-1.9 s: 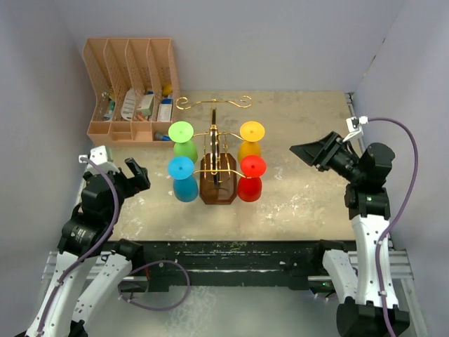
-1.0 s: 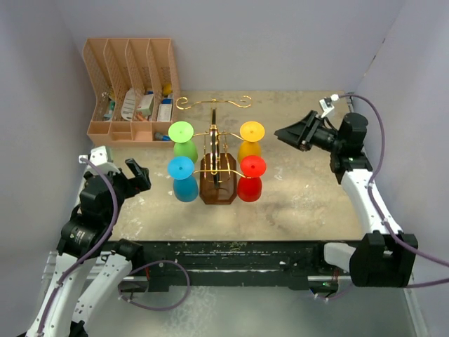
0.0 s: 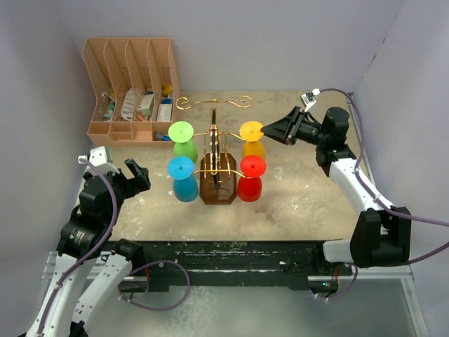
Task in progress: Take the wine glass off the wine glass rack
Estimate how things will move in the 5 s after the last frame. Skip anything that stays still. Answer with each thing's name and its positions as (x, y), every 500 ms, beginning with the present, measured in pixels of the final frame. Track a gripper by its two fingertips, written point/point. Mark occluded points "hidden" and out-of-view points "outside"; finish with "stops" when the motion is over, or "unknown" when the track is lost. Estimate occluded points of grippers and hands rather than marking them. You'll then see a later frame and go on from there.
yellow wine glass: (253, 143) (249, 141) (251, 141) (246, 138) (247, 137) (252, 140) (252, 143) (242, 139) (244, 126) (275, 114) (306, 106)
robot's left gripper: (120, 176)/(146, 169) (118, 176)/(143, 169) (118, 176)/(144, 169) (118, 176)/(144, 169) (119, 176)/(144, 169) (119, 176)/(144, 169) (119, 176)/(144, 169) (119, 176)/(144, 169) (119, 176)/(144, 169) (121, 175)/(139, 170) (126, 146)/(145, 145)
robot's right gripper: (261, 129)/(262, 132) (258, 130)/(258, 133) (257, 129)/(257, 130) (254, 127)/(254, 127) (255, 127)/(255, 127) (265, 131)/(265, 131) (262, 135)/(262, 135) (254, 128)/(254, 128) (255, 115)/(255, 115) (279, 109)/(280, 109) (305, 119)/(306, 119)

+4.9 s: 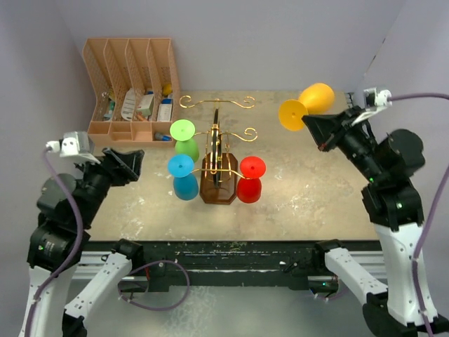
yellow wine glass: (309, 105) (285, 113) (261, 102) (230, 114) (258, 114) (244, 122) (228, 131) (218, 135) (217, 139) (217, 134) (223, 129)
robot's left gripper: (123, 152)/(142, 150) (168, 147)/(178, 149) (192, 151)/(193, 143) (195, 150)/(196, 137) (188, 157)/(188, 145) (191, 159)/(192, 146) (193, 161)/(194, 149) (193, 161)/(194, 154) (195, 162)/(195, 162) (198, 161)/(198, 161) (207, 148)/(207, 148)
robot's right gripper: (305, 115)/(305, 115) (290, 142)/(290, 142) (259, 129)/(259, 129) (221, 153)/(221, 153) (234, 158)/(234, 158) (222, 165)/(222, 165) (214, 169)/(215, 169) (200, 176)/(200, 176) (198, 178)/(198, 178) (201, 192)/(205, 189) (246, 165)/(275, 148)

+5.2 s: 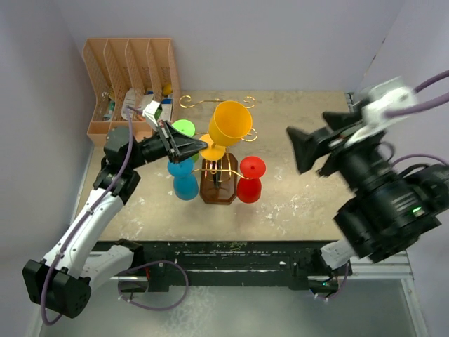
yellow wine glass: (227, 128) (227, 135) (226, 139) (227, 139) (248, 125) (284, 103) (317, 97) (306, 137) (306, 146) (310, 147) (310, 146)
robot's left gripper: (206, 144)/(206, 144) (204, 145)/(204, 145) (202, 148)/(202, 148) (204, 147)/(204, 147) (204, 147)/(204, 147) (198, 144)/(203, 141) (181, 139)/(189, 138) (173, 142)/(184, 141) (170, 145)/(182, 145) (166, 149)/(178, 148) (165, 150)/(177, 149)
robot's right gripper: (291, 123)/(325, 109) (311, 89)/(356, 80) (286, 38)/(317, 32) (247, 129)/(255, 121) (247, 128)/(247, 127) (290, 105)/(290, 105) (344, 88)/(344, 89) (323, 131)/(323, 131) (323, 143)/(323, 143) (324, 144)/(324, 144) (319, 137)/(333, 142)

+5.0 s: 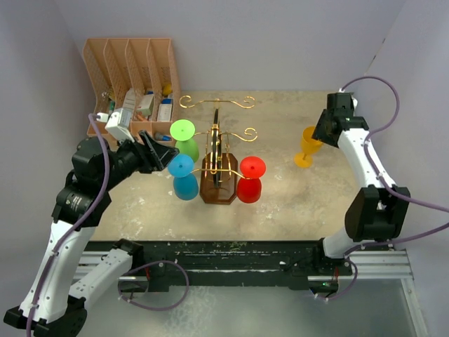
green wine glass: (185, 142) (185, 142) (185, 142) (185, 142) (184, 142) (183, 142) (183, 141) (183, 140) (179, 140) (176, 141) (183, 140)
robot's left gripper: (165, 150)/(177, 149) (161, 144)/(175, 141) (156, 131)/(166, 125) (171, 133)/(176, 127) (172, 129)/(176, 124) (175, 130)/(178, 125) (177, 130)/(179, 125) (179, 129)/(179, 129) (177, 129)/(177, 129) (173, 130)/(173, 130) (178, 130)/(178, 130)
robot's right gripper: (319, 138)/(332, 143) (335, 113)/(350, 118) (315, 122)/(326, 123) (312, 124)/(321, 124) stops

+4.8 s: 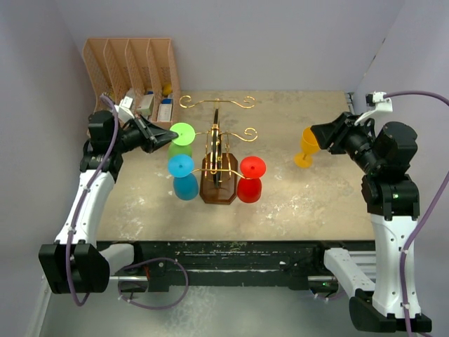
green wine glass: (181, 143) (186, 134) (191, 114) (194, 95) (208, 118) (224, 166) (218, 173) (223, 169) (229, 169) (235, 170) (276, 109)
blue wine glass: (184, 178) (179, 173) (175, 173) stops
red wine glass: (250, 180) (245, 181) (241, 182) stops
robot's left gripper: (177, 134)/(177, 134) (179, 122)/(179, 122) (182, 106)/(182, 106) (182, 95)/(182, 95) (182, 146)/(182, 146) (177, 204)/(177, 204) (175, 203)/(175, 203) (179, 198)/(179, 198) (184, 193)/(184, 193) (199, 174)/(175, 200) (191, 162)/(180, 184)
robot's right gripper: (314, 126)/(323, 126) (314, 126)/(323, 126) (313, 126)/(322, 126) (306, 128)/(315, 127) (293, 143)/(299, 136) (285, 173)/(286, 153) (288, 174)/(282, 148) (264, 164)/(254, 144) (258, 164)/(258, 163) (266, 175)/(266, 175) (299, 126)/(299, 126)

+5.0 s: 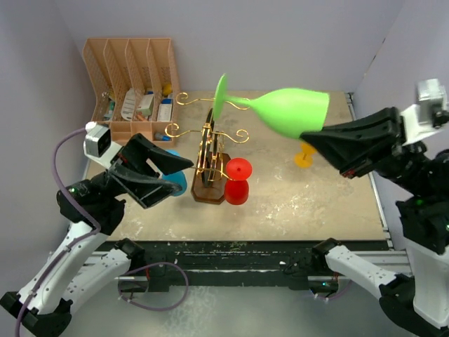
green wine glass: (276, 109) (343, 93) (353, 115) (351, 134) (342, 144) (338, 147) stops
robot's left gripper: (191, 162)/(181, 182) (154, 141)/(162, 141) (135, 160)/(146, 159) (147, 167)/(160, 167) (150, 173)/(163, 172) (149, 174)/(166, 173) (148, 174)/(165, 174) (145, 171)/(160, 167) (161, 174)/(170, 168) (161, 173)/(169, 167) (162, 171)/(170, 164)
robot's right gripper: (300, 124)/(300, 124) (335, 96)/(335, 96) (356, 97)/(357, 97) (348, 128)/(348, 128) (337, 135)/(337, 135) (333, 135)/(337, 137) (338, 111)/(348, 115) (291, 128)/(299, 126) (294, 132)/(302, 130) stops

